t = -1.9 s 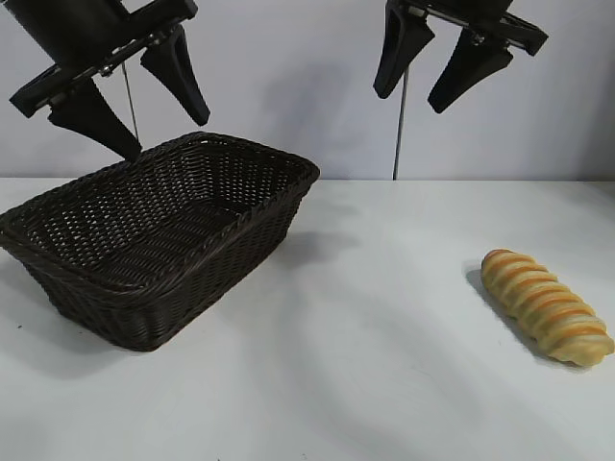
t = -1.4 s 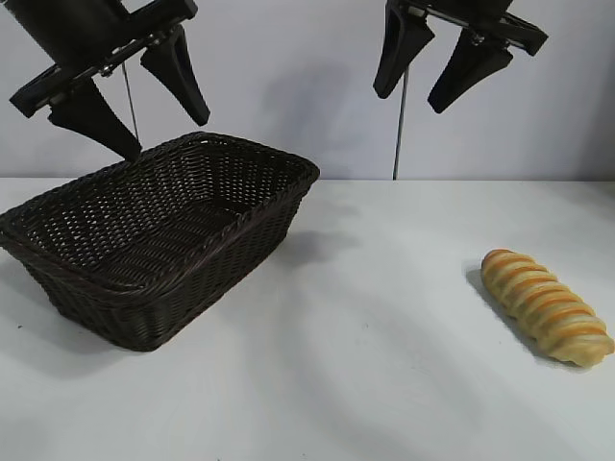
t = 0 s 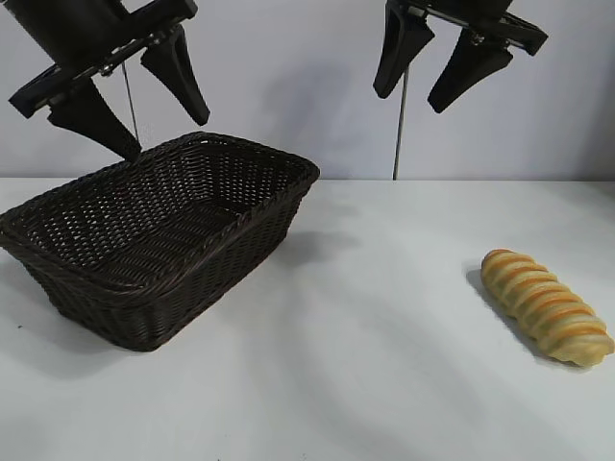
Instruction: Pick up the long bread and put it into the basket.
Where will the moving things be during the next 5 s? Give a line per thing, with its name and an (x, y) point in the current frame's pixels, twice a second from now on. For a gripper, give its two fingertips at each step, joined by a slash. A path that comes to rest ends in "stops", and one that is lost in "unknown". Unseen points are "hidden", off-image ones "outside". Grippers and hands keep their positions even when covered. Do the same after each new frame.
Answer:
dark wicker basket: (159, 238) (159, 238) (159, 238) (159, 238) (159, 238) (159, 238) (159, 238) (159, 238) (171, 235) (189, 229) (206, 223)
left gripper: (135, 158)/(204, 122) (83, 179)/(158, 146) (30, 201)/(113, 171) (0, 224)/(88, 189) (0, 248)/(88, 201) (1, 267)/(80, 219) (8, 284)/(88, 231) (38, 304)/(93, 264) (69, 304)/(95, 279) (74, 280)/(88, 265) (69, 249)/(86, 240)

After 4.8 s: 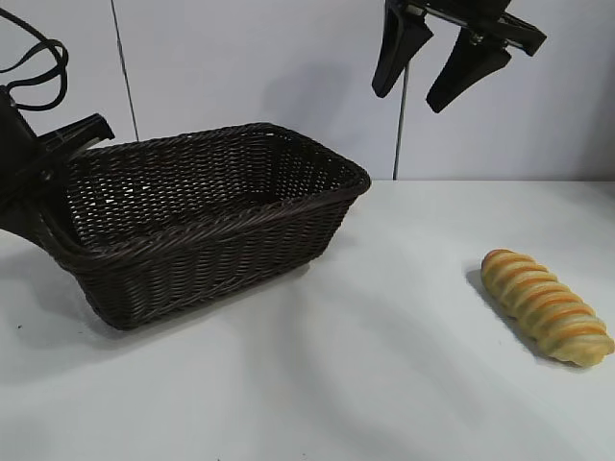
dark wicker basket: (199, 224) (215, 223) (245, 229) (259, 248) (260, 262) stops
left gripper: (65, 261)/(82, 251) (75, 236)/(93, 228) (114, 225)/(132, 219) (134, 241)/(152, 236) (136, 258)/(156, 252) (117, 245)/(167, 241) (102, 196)/(168, 183) (101, 145)/(165, 121) (103, 131)/(167, 104) (107, 143)/(171, 115) (111, 154)/(174, 125)
right gripper: (380, 95)/(434, 110) (379, 95)/(433, 110) (377, 94)/(432, 110) (377, 94)/(431, 110) (377, 94)/(431, 110) (377, 94)/(431, 110) (377, 94)/(431, 110) (377, 94)/(431, 110) (384, 98)/(439, 112) (396, 105)/(452, 116) (409, 112)/(465, 119)

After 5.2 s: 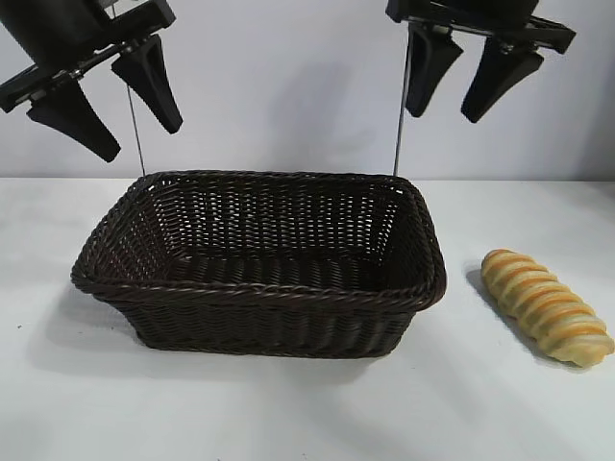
long ridged bread: (546, 307) (546, 307) (546, 307) (546, 307) (546, 307) (547, 307) (545, 297) (549, 241) (522, 203) (450, 193) (378, 182)
right gripper: (415, 115)/(472, 121) (480, 120)/(539, 117) (502, 156)/(562, 151) (518, 233)/(585, 224) (531, 303)/(606, 293) (530, 300)/(604, 295) (521, 313)/(597, 302) (533, 256)/(590, 242) (512, 217)/(556, 202) (440, 209)/(482, 192) (369, 200)/(408, 183)

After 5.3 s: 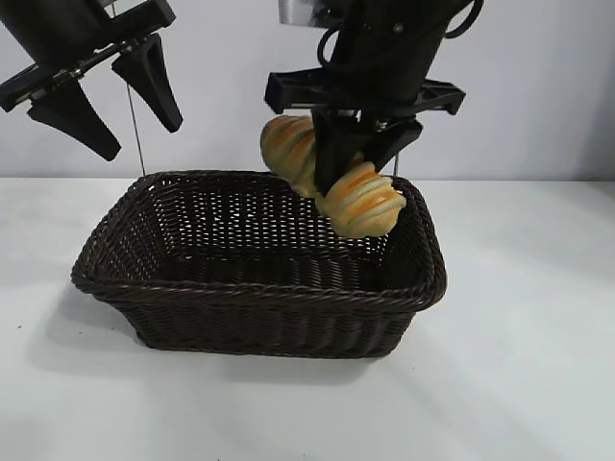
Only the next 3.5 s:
long ridged bread: (332, 176) (313, 230) (308, 220) (307, 204) (318, 246) (328, 279) stops
right gripper: (324, 194)/(360, 177) (302, 248)/(347, 231) (288, 229)/(347, 210) (289, 160)/(353, 145) (312, 108)/(381, 109) (335, 66)/(407, 80) (355, 65)/(425, 84) (356, 76)/(427, 95)

